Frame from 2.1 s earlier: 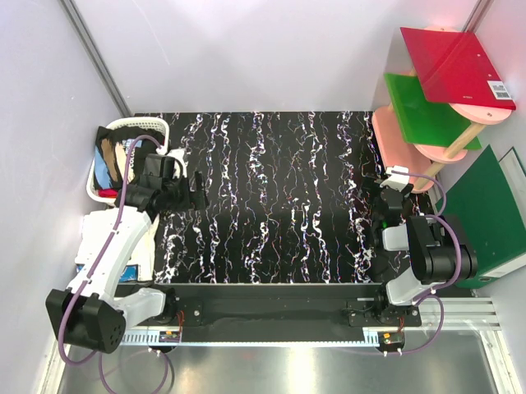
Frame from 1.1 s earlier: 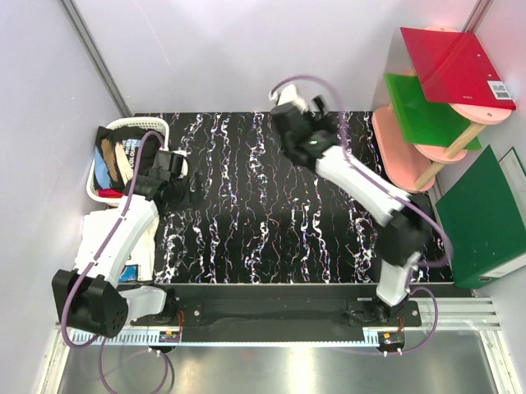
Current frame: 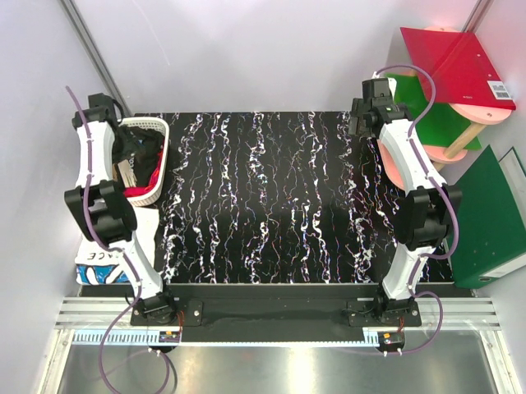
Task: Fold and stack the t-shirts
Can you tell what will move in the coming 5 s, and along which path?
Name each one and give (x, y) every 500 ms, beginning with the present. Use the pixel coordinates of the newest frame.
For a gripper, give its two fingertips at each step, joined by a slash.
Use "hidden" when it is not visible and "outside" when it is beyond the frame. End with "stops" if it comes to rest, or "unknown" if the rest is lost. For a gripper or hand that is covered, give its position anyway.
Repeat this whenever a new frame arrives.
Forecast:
black printed t-shirt: (128, 158) (128, 158) (128, 158) (128, 158) (128, 158) (129, 145) (174, 134) (288, 167) (318, 184) (244, 191) (224, 197)
black printed t-shirt: hidden hidden hidden hidden hidden hidden (167, 152) (268, 175) (343, 200) (295, 205) (281, 196)
robot's left gripper: (114, 178)/(138, 164) (138, 177)/(138, 177) (123, 159)/(123, 159) (113, 163)/(137, 147) (129, 177)/(149, 165) (130, 164)/(132, 162) (179, 125)/(182, 123) (306, 156)/(308, 155) (326, 166)/(327, 165) (219, 195)/(232, 182) (198, 177)/(220, 162)
robot's right gripper: (358, 131)/(387, 135) (348, 129)/(375, 135) (344, 131)/(371, 137) (341, 133)/(368, 140) (341, 137)/(368, 143) (341, 138)/(367, 144) (344, 139)/(371, 146) (370, 133)/(398, 141) (375, 131)/(403, 140) (368, 134)/(395, 143) (324, 167)/(349, 172)

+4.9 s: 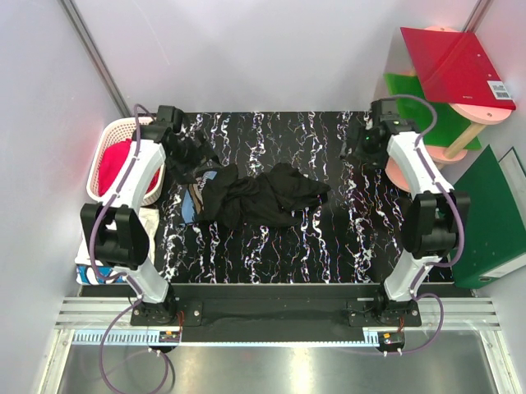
black printed t-shirt: (224, 197) (224, 197) (224, 197) (219, 196) (214, 195) (209, 193) (197, 190) (173, 191) (168, 181) (144, 163) (116, 161)
black printed t-shirt: (281, 196) (281, 196) (281, 196) (281, 196) (281, 196) (281, 196) (288, 187) (329, 185) (342, 196) (336, 206) (332, 210)
robot's left gripper: (198, 183)/(220, 166) (205, 184)/(231, 175) (214, 198)/(214, 198) (185, 173)/(185, 173) (176, 171)/(176, 171) (164, 173)/(164, 173) (155, 166)/(155, 166) (136, 160)/(136, 160) (145, 141)/(145, 141) (85, 113)/(85, 113) (31, 112)/(31, 112)
robot's right gripper: (340, 158)/(365, 167) (293, 179)/(318, 179) (277, 201)/(300, 200) (270, 197)/(293, 197) (263, 213)/(285, 215) (275, 225)/(275, 225) (299, 160)/(299, 160) (370, 147)/(370, 147) (347, 151)/(347, 151) (324, 167)/(324, 167) (306, 183)/(306, 183)

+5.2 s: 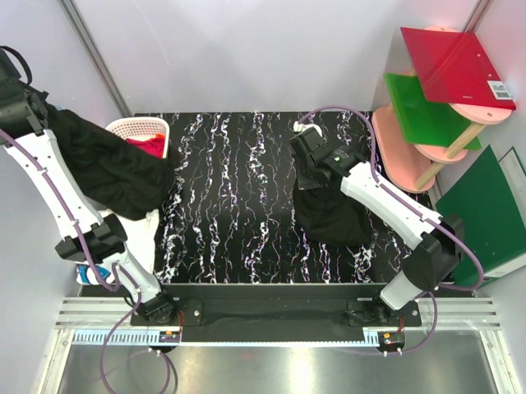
black printed t-shirt: (108, 164) (112, 163) (118, 163) (138, 171) (136, 174) (135, 172) (135, 172) (131, 172) (127, 168) (127, 169) (130, 174)
black printed t-shirt: (330, 210) (329, 211) (329, 211) (329, 211) (328, 212) (327, 212) (327, 212) (327, 212) (327, 212) (327, 210) (303, 199)
robot's left gripper: (29, 106)/(29, 106) (51, 116)/(51, 116) (93, 99)/(93, 99) (102, 130)/(102, 130) (104, 166)/(132, 156) (122, 218)/(151, 209) (141, 206)/(141, 206) (110, 174)/(110, 174) (97, 142)/(97, 142) (110, 186)/(134, 175) (88, 159)/(117, 136)
robot's right gripper: (304, 184)/(304, 184) (302, 186)/(302, 186) (302, 187)/(302, 187) (302, 188)/(302, 188) (301, 192)/(301, 192) (297, 194)/(297, 194) (299, 196)/(299, 196) (299, 196)/(299, 196) (298, 198)/(298, 198) (299, 198)/(299, 198) (262, 141)/(262, 141)

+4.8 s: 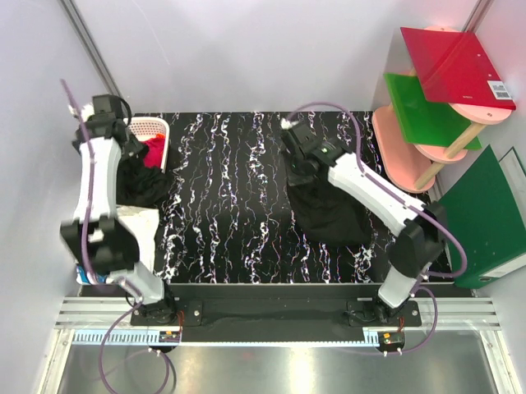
black printed t-shirt: (327, 209) (278, 189) (262, 179) (327, 173) (390, 171) (296, 199) (281, 203) stops
robot's left gripper: (102, 173)/(128, 157) (114, 173)/(142, 155) (155, 182)/(183, 171) (171, 181)/(199, 173) (169, 181)/(198, 175) (163, 171)/(192, 165) (166, 170)/(195, 164) (220, 197)/(246, 196) (249, 183)/(249, 183) (231, 192)/(256, 189) (233, 196)/(254, 194)
robot's right gripper: (293, 182)/(293, 182) (241, 132)/(241, 132) (241, 123)/(241, 123) (416, 82)/(416, 82) (372, 60)/(372, 60) (226, 172)/(226, 172) (224, 169)/(251, 159) (287, 172)/(315, 170) (286, 178)/(314, 176) (290, 177)/(318, 175) (290, 180)/(318, 178)

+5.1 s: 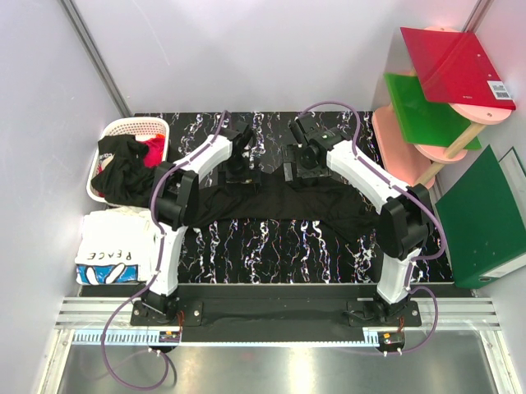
black printed t-shirt: (281, 203) (281, 203) (285, 201) (276, 213) (273, 217) (273, 217) (273, 217) (275, 213) (281, 206) stops
robot's left gripper: (231, 195)/(256, 193) (246, 196)/(246, 196) (232, 173)/(232, 173) (213, 245)/(213, 245) (192, 247)/(222, 247) (198, 225)/(227, 225) (199, 223)/(229, 222) (201, 214)/(231, 213) (200, 209)/(227, 210) (208, 193)/(231, 192) (211, 198)/(211, 198)
robot's right gripper: (291, 181)/(318, 179) (290, 182)/(318, 180) (290, 187)/(317, 185) (289, 188)/(315, 186) (278, 175)/(303, 174) (266, 176)/(288, 175) (277, 184)/(277, 184) (282, 153)/(282, 153) (287, 129)/(287, 129) (289, 138)/(289, 138) (290, 144)/(290, 144)

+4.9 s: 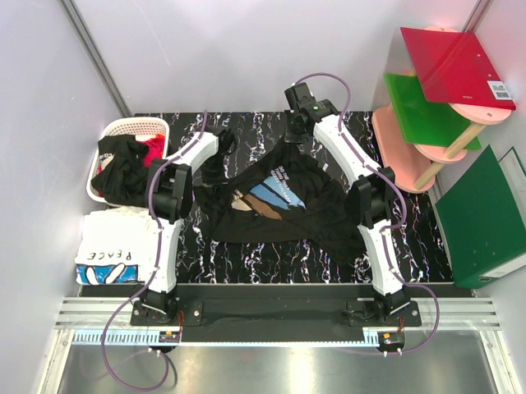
black printed t-shirt: (282, 205) (275, 197) (275, 188) (280, 206) (281, 213) (281, 213) (281, 213) (277, 201) (266, 167) (265, 161) (265, 186)
robot's left gripper: (212, 199)/(212, 199) (195, 163)/(195, 163) (184, 132)/(184, 132) (181, 180)/(181, 180) (177, 181)/(177, 181) (177, 188)/(177, 188) (177, 189)/(177, 189) (177, 176)/(177, 176) (158, 116)/(158, 116) (124, 152)/(124, 152) (111, 129)/(111, 129)
robot's right gripper: (290, 144)/(290, 144) (293, 135)/(293, 135) (306, 120)/(306, 120) (319, 225)/(319, 225) (312, 216)/(340, 215) (307, 203)/(334, 202) (314, 208)/(314, 208) (321, 152)/(321, 152) (335, 106)/(335, 106) (396, 138)/(396, 138) (397, 120)/(397, 120)

